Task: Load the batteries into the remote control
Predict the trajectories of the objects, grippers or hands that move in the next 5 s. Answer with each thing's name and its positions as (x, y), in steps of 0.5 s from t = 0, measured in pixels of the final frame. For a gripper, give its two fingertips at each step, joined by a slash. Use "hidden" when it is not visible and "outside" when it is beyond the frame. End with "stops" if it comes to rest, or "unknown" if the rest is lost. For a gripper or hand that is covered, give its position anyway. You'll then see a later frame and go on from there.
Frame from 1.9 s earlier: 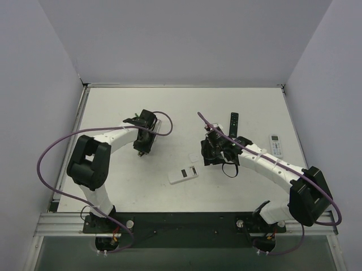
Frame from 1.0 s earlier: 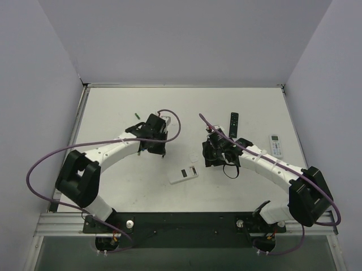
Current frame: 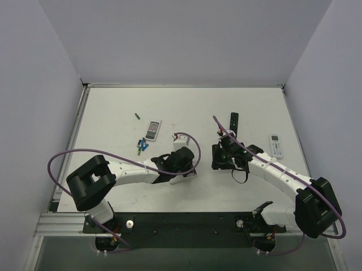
robot's left gripper: (191, 165)/(191, 165) (190, 166)/(190, 166) (191, 165)/(192, 165) (191, 167)/(194, 167) (184, 163)/(194, 163) (164, 167)/(178, 172) (166, 175)/(178, 185) (168, 174)/(179, 185) (169, 176)/(178, 184) stops
robot's right gripper: (213, 166)/(222, 166) (213, 165)/(222, 165) (213, 165)/(222, 165) (213, 165)/(222, 165) (212, 164)/(220, 164) (198, 154)/(202, 153) (192, 162)/(195, 162) (192, 163)/(195, 163) (193, 165)/(195, 165) (193, 167)/(195, 167) (194, 168)/(195, 168)

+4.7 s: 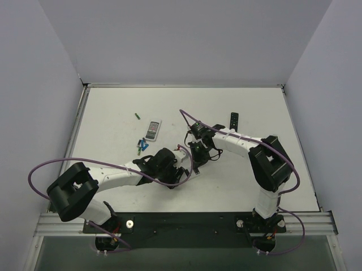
robot's left gripper: (170, 176)/(178, 184) (170, 177)/(178, 183) (171, 178)/(177, 183) (171, 178)/(177, 183) (168, 176)/(180, 186) (173, 165)/(183, 178) (173, 169)/(180, 182) (175, 172)/(180, 183) stops
robot's right gripper: (194, 168)/(195, 168) (196, 167)/(197, 167) (194, 159)/(197, 159) (197, 165)/(200, 165) (196, 165)/(200, 165) (199, 164)/(202, 164) (199, 164)/(202, 164) (198, 164)/(201, 164) (195, 165)/(199, 165) stops

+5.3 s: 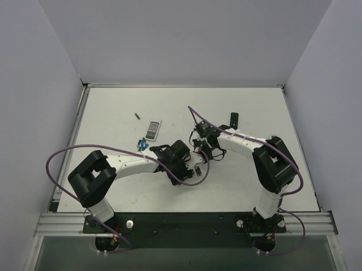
robot's right gripper: (194, 165)/(196, 166) (196, 166)/(198, 166) (199, 164)/(203, 164) (200, 165)/(204, 165) (201, 171)/(204, 171) (202, 170)/(204, 170) (198, 166)/(200, 166) (198, 167)/(200, 167) (198, 168)/(199, 167) (199, 171)/(200, 171) (200, 171)/(202, 171)

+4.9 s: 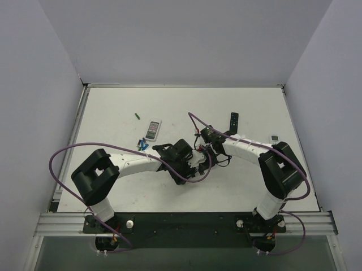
white battery cover: hidden hidden (193, 158) (190, 155) (188, 152) (187, 139) (183, 141) (183, 142) (183, 142) hidden hidden
robot's left gripper: (178, 173)/(183, 182) (176, 171)/(182, 180) (169, 167)/(178, 181) (159, 153)/(172, 165) (153, 148)/(168, 159) (163, 138)/(175, 157) (178, 130)/(188, 150) (182, 128)/(191, 147) (183, 131)/(189, 144) (185, 135)/(191, 147) (183, 142)/(189, 153)
robot's right gripper: (199, 171)/(201, 170) (201, 154)/(208, 152) (190, 155)/(195, 154) (187, 157)/(190, 156) (185, 153)/(187, 152) (181, 134)/(181, 134) (181, 136)/(181, 136) (180, 135)/(180, 135) (181, 136)/(182, 136) (190, 135)/(195, 134) (186, 142)/(192, 140)

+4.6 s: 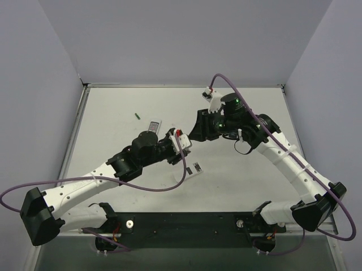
white battery cover: hidden hidden hidden hidden (202, 155) (201, 160) (201, 165) hidden hidden hidden hidden
robot's left gripper: (184, 138)/(190, 150) (183, 141)/(189, 153) (185, 143)/(191, 154) (184, 145)/(191, 157) (171, 155)/(180, 170) (172, 162)/(180, 177) (178, 165)/(185, 180) (180, 167)/(185, 180) stops
robot's right gripper: (189, 137)/(195, 135) (185, 143)/(191, 141) (185, 148)/(189, 147) (188, 150)/(190, 150) (202, 154)/(203, 154) (198, 162)/(199, 162) (199, 163)/(200, 164) (199, 164)/(200, 164) (199, 163)/(200, 164) (201, 165)/(202, 166) (204, 167)/(206, 167)

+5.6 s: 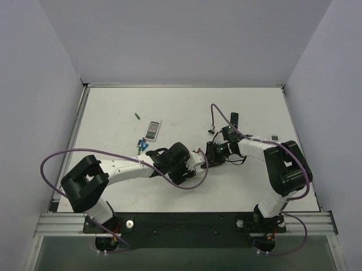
white remote with open battery compartment: (191, 173) (190, 172) (189, 172) (187, 172) (186, 173) (186, 173) (185, 174) (182, 173) (178, 172) stops
small dark battery: hidden hidden hidden hidden (195, 169) (195, 169) hidden hidden hidden (187, 173) (187, 173)
robot's left gripper: (177, 168)/(183, 181) (175, 168)/(182, 181) (175, 168)/(181, 181) (174, 167)/(181, 179) (170, 160)/(179, 172) (155, 159)/(169, 166) (139, 158)/(157, 159) (132, 156)/(150, 156) (124, 155)/(144, 155) (117, 151)/(137, 151) (117, 151)/(138, 151)
robot's right gripper: (202, 166)/(204, 167) (201, 166)/(204, 166) (201, 169)/(203, 169) (199, 168)/(202, 168) (200, 164)/(204, 164) (201, 166)/(209, 165) (193, 174)/(202, 171) (184, 179)/(193, 175) (188, 175)/(198, 167) (198, 164)/(207, 158) (193, 166)/(201, 163)

